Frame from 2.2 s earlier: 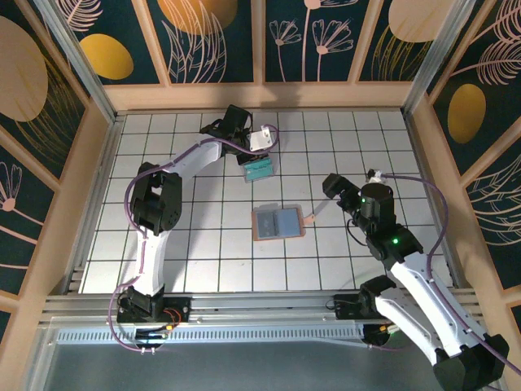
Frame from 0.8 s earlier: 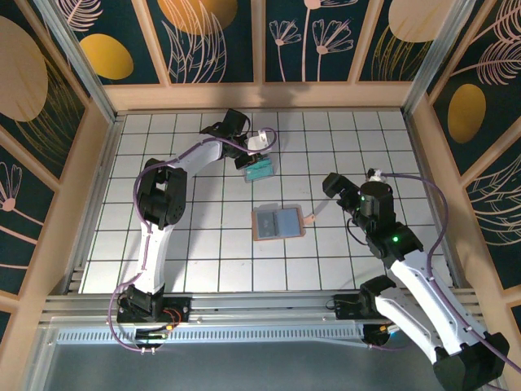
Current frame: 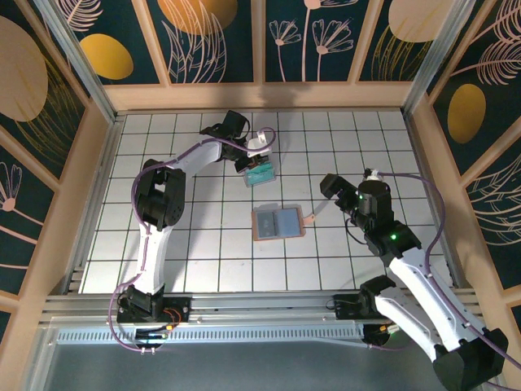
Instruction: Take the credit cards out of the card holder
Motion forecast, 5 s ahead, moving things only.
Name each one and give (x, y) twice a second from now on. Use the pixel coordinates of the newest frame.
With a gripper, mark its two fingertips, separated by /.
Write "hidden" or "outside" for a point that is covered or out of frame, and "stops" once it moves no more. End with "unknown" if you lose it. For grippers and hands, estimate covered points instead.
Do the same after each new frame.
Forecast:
robot's left gripper: (259, 160)/(259, 161) (257, 147)/(262, 158) (242, 132)/(253, 149) (201, 142)/(231, 151) (187, 163)/(215, 160) (177, 170)/(205, 162) (178, 171)/(205, 162) (178, 171)/(205, 162) (175, 171)/(202, 161) stops
robot's right gripper: (327, 177)/(350, 188) (326, 178)/(347, 189) (298, 201)/(316, 204) (267, 219)/(281, 217) (261, 223)/(275, 221) (260, 226)/(273, 222) (256, 227)/(273, 223) (256, 227)/(273, 223) (260, 226)/(271, 224) (270, 221)/(285, 218) (286, 216)/(299, 214)

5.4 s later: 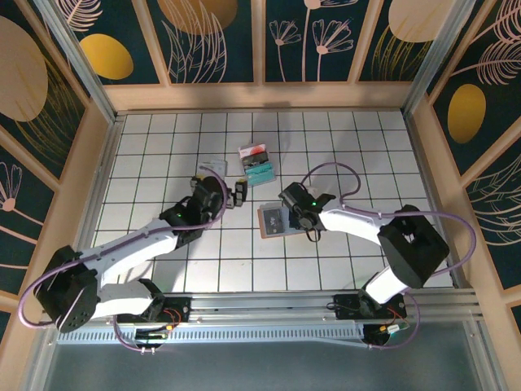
robot's left gripper: (210, 174)/(240, 176) (237, 198)/(266, 205) (237, 206)/(266, 210) (237, 213)/(264, 215) (236, 214)/(263, 217) (236, 214)/(263, 217) (236, 214)/(263, 217) (236, 214)/(264, 217) (236, 214)/(263, 217) (235, 214)/(263, 217) (231, 215)/(259, 219)
robot's right gripper: (295, 216)/(307, 216) (312, 208)/(324, 210) (300, 200)/(309, 202) (285, 207)/(290, 209) (281, 220)/(285, 220) (280, 221)/(283, 222) (279, 221)/(283, 222) (280, 220)/(284, 221) (281, 221)/(281, 221) (285, 220)/(285, 220) (282, 224)/(282, 224)

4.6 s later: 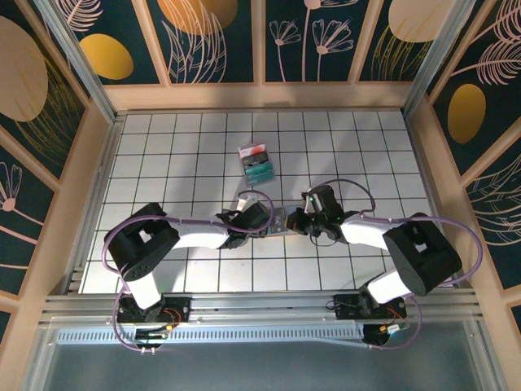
robot's left gripper: (235, 214)/(263, 217) (229, 215)/(257, 220) (235, 211)/(263, 215) (236, 213)/(264, 218) (236, 213)/(264, 218) (236, 213)/(263, 218) (236, 212)/(264, 217) (243, 207)/(271, 212) stops

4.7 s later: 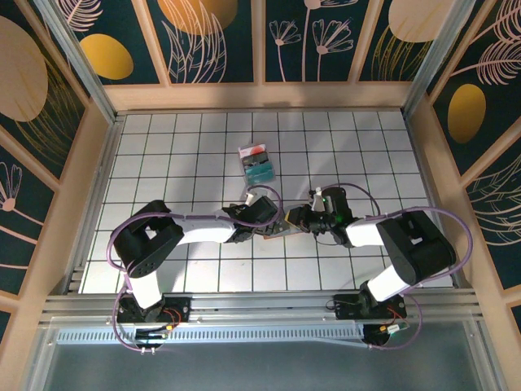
black VIP credit card: (280, 219) (280, 219) (280, 218) (283, 217) (294, 212) (304, 200) (302, 186) (298, 175) (295, 174) (291, 171) (270, 156)
robot's left gripper: (243, 210)/(270, 216) (243, 210)/(270, 216) (243, 210)/(270, 216) (243, 210)/(270, 215) (243, 209)/(270, 215) (245, 193)/(274, 197) (263, 180)/(285, 180) (282, 178)/(295, 178) (292, 176)/(295, 176) (292, 174)/(292, 174) (266, 142)/(266, 143)
robot's right gripper: (285, 215)/(287, 216) (285, 214)/(286, 214) (286, 213)/(286, 213) (292, 212)/(292, 212) (301, 208)/(301, 208) (311, 197)/(311, 197) (312, 185)/(312, 185) (310, 175)/(310, 175) (305, 175)/(305, 175) (304, 175)/(304, 176) (309, 175)/(317, 177)

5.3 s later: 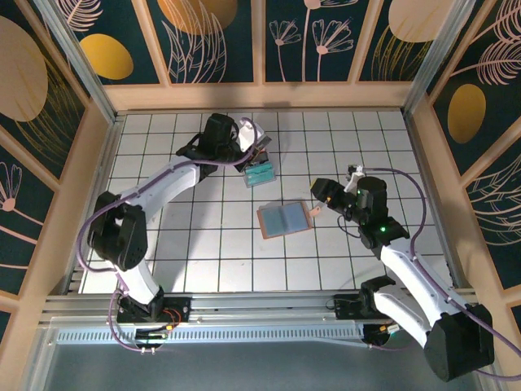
robot's left gripper: (258, 145)/(258, 145) (255, 148)/(255, 149) (255, 153)/(255, 153) (256, 154)/(256, 154) (253, 153)/(255, 158) (247, 137)/(255, 150) (219, 115)/(246, 131) (189, 149)/(219, 151) (182, 179)/(207, 172) (180, 182)/(204, 172) (183, 184)/(207, 174)
robot's right gripper: (313, 180)/(324, 184) (318, 178)/(331, 183) (320, 179)/(333, 184) (320, 179)/(333, 184) (319, 179)/(332, 184) (317, 181)/(330, 186) (300, 187)/(314, 190) (280, 201)/(296, 202) (259, 219)/(274, 215) (259, 222)/(276, 217) (263, 222)/(279, 217)

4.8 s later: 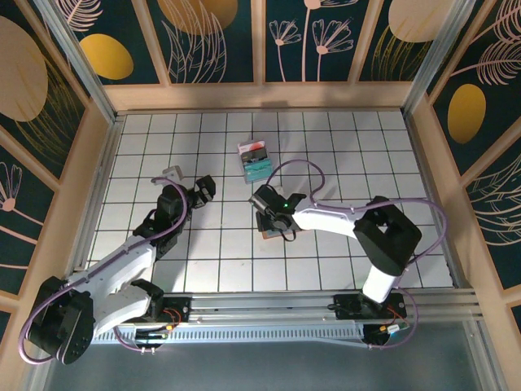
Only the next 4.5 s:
pink card holder: (285, 219) (285, 219) (280, 220) (284, 220) (291, 217) (298, 215) stops
robot's left gripper: (182, 184)/(207, 174) (184, 183)/(208, 172) (183, 178)/(209, 169) (196, 182)/(223, 176) (193, 180)/(220, 174) (193, 178)/(220, 173) (211, 178)/(240, 177) (254, 190)/(282, 198) (255, 199)/(282, 206) (253, 203)/(281, 208)
robot's right gripper: (262, 219)/(279, 215) (263, 221)/(277, 218) (263, 220)/(267, 220) (269, 219)/(279, 217) (282, 211)/(292, 210) (295, 204)/(307, 204) (315, 208)/(326, 209) (330, 203)/(338, 205) (314, 196)/(315, 196) (299, 207)/(301, 207)

